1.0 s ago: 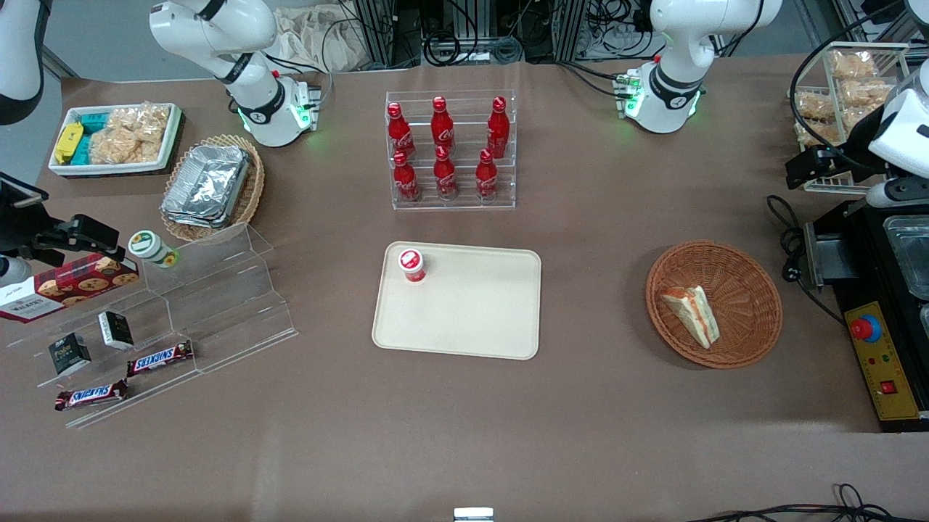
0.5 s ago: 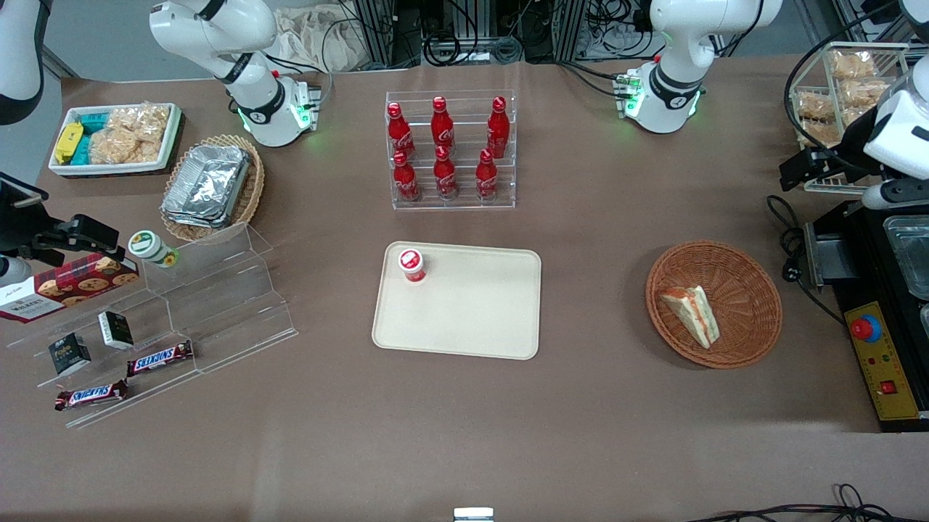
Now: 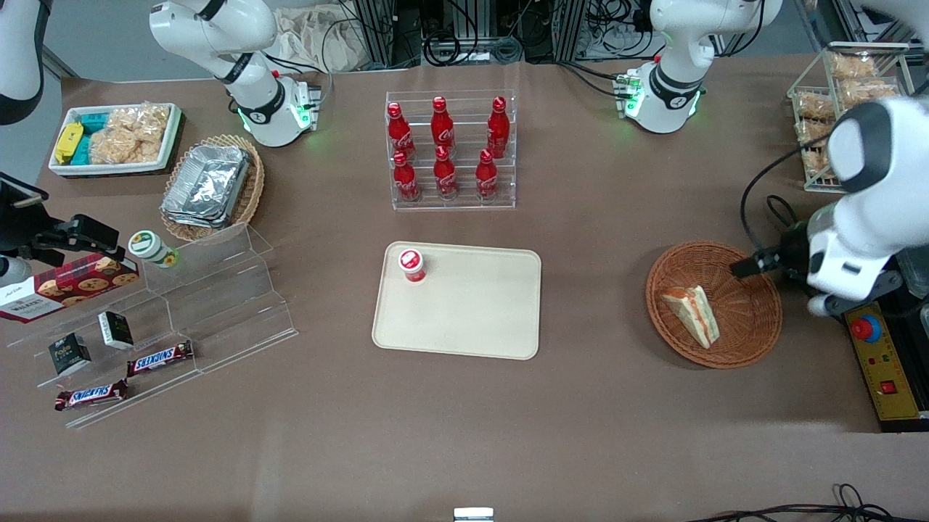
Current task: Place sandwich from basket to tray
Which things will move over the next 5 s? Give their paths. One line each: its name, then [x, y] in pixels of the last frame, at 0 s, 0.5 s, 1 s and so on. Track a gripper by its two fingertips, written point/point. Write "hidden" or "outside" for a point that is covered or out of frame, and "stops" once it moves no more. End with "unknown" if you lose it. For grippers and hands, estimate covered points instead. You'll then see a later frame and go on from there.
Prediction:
wrapped triangular sandwich: [692, 313] [692, 313] [692, 313] [695, 315] [726, 300] [703, 268] [606, 256] hidden hidden hidden hidden
gripper: [738, 278]/[778, 260] [706, 326]/[737, 303] [677, 327]/[707, 304] [693, 318]/[707, 308] [732, 312]/[738, 308] [731, 253]/[739, 249] [608, 224]/[616, 220] [511, 278]/[517, 274] [492, 286]/[498, 283] [488, 294]/[509, 284] [505, 301]/[542, 278]

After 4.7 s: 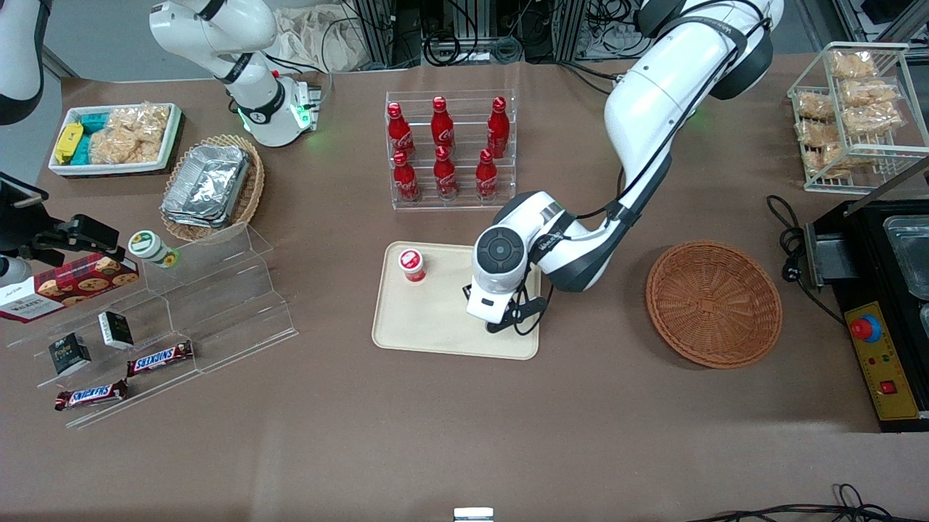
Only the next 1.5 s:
gripper: [483, 298]/[513, 283] [544, 294]/[583, 265] [651, 284]/[695, 256] [728, 277]/[779, 258]

